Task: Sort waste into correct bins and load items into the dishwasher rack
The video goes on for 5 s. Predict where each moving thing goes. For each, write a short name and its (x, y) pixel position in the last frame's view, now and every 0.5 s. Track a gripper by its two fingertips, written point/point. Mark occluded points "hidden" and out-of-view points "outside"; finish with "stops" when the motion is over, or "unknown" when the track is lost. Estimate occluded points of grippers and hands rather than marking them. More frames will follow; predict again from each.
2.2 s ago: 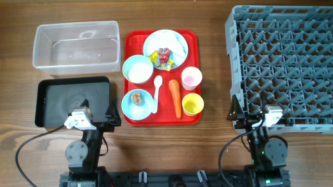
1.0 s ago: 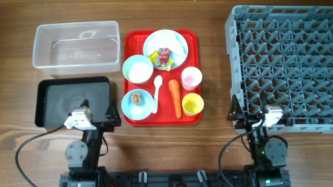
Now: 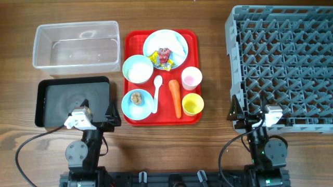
robot's right gripper: (234, 95)/(260, 95) (234, 95)/(260, 95) (234, 95)/(260, 95) (234, 95)/(260, 95) (235, 95)/(261, 95) (235, 95)/(261, 95) (235, 95)/(261, 95) (235, 95)/(261, 94) (234, 94)/(263, 90) (232, 94)/(262, 89) (231, 88)/(261, 83)

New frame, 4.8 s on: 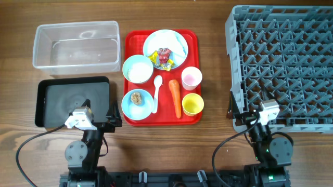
robot's left gripper: (90, 100)/(114, 99) (87, 94)/(113, 91) (85, 80)/(112, 76) (87, 86)/(113, 81) (96, 83)/(121, 77) (100, 85)/(124, 79) (131, 79)/(154, 79) (149, 106)/(158, 106) (154, 106)/(154, 106) (153, 106)/(153, 106) (151, 107)/(151, 107)
robot's right gripper: (231, 92)/(261, 86) (230, 83)/(261, 76) (232, 80)/(263, 72) (222, 65)/(251, 55) (216, 70)/(242, 59) (215, 69)/(241, 61) (210, 74)/(232, 65) (213, 76)/(232, 70) (214, 77)/(232, 71) (214, 79)/(231, 74) (214, 79)/(231, 74)

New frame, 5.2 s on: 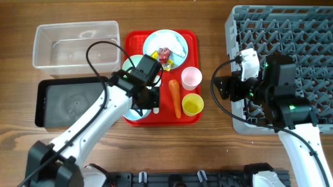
light blue bowl: (135, 105) (120, 99) (105, 92) (98, 86) (97, 79) (99, 77) (112, 82) (134, 99) (136, 102) (138, 104) (138, 106)
robot's left gripper: (151, 103)/(151, 103) (110, 85)/(111, 85) (97, 81)/(98, 81) (93, 81)/(93, 81) (91, 71)/(91, 71) (90, 70)/(90, 70) (119, 81)/(119, 81) (154, 98)/(154, 98) (145, 105)/(155, 107) (149, 78)/(165, 80) (147, 77)/(154, 79)

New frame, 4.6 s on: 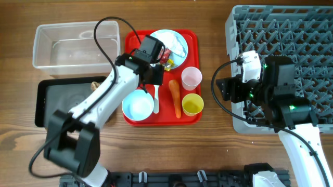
mint green bowl: hidden hidden (136, 76) (133, 75) (91, 91) (85, 98) (80, 89) (76, 82) (77, 83) (77, 83) (103, 69)
white rice: hidden hidden (137, 80) (134, 79) (92, 94) (81, 108) (82, 106) (82, 104) stops
robot's left gripper: (145, 75)/(160, 77) (148, 77)/(153, 78) (152, 79)/(152, 79) (148, 76)/(148, 76) (106, 81)/(106, 81) (87, 89)/(87, 88) (84, 80)/(84, 80) (72, 76)/(72, 76) (72, 77)/(72, 77) (72, 77)/(72, 77) (84, 66)/(84, 66)

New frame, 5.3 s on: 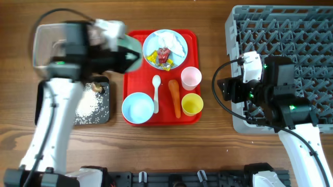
mint green bowl: (129, 54) (135, 74) (136, 76) stops
yellow wrapper: (160, 61) (160, 61) (160, 61) (160, 61) (160, 59) (161, 57) (161, 55) hidden hidden (75, 51) (75, 51)
red wrapper: (163, 55) (163, 55) hidden hidden hidden hidden (168, 44) (118, 23) (106, 31) (104, 47) (104, 47)
crumpled white napkin: (171, 44) (171, 44) (171, 44) (171, 44) (172, 43) (173, 42) (174, 41) (171, 60) (171, 64) stops
robot's left gripper: (141, 56)/(141, 56) (148, 73)/(148, 73) (146, 76)/(153, 77) (155, 45)/(172, 48) (156, 54)/(174, 56) (166, 60)/(166, 60) (165, 49)/(165, 49) (122, 29)/(122, 29) (87, 37)/(111, 32) (144, 39)/(165, 44) (162, 58)/(174, 62)

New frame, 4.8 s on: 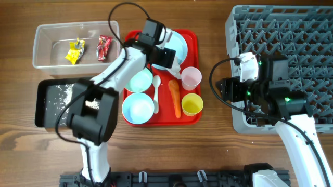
crumpled white napkin: (171, 64) hidden (154, 32) (103, 45) (107, 54) (107, 54) (105, 51) stops
orange carrot: (175, 98) (175, 98) (175, 98) (175, 98) (175, 98) (175, 98) (175, 98) (175, 98) (173, 98) (160, 93) (113, 87)
robot's left gripper: (156, 54)/(174, 59) (170, 63)/(170, 63) (149, 32)/(149, 32) (91, 41)/(95, 40) (88, 51)/(111, 43) (87, 49)/(112, 41) (136, 70)/(160, 69) (166, 93)/(186, 92) (173, 95)/(178, 95) (162, 87)/(167, 86) (104, 80)/(110, 78)
robot's right gripper: (217, 84)/(235, 81) (217, 84)/(235, 81) (217, 84)/(235, 81) (217, 84)/(235, 80) (211, 81)/(234, 76) (190, 80)/(211, 70) (207, 68)/(233, 67) (215, 70)/(241, 71) stops

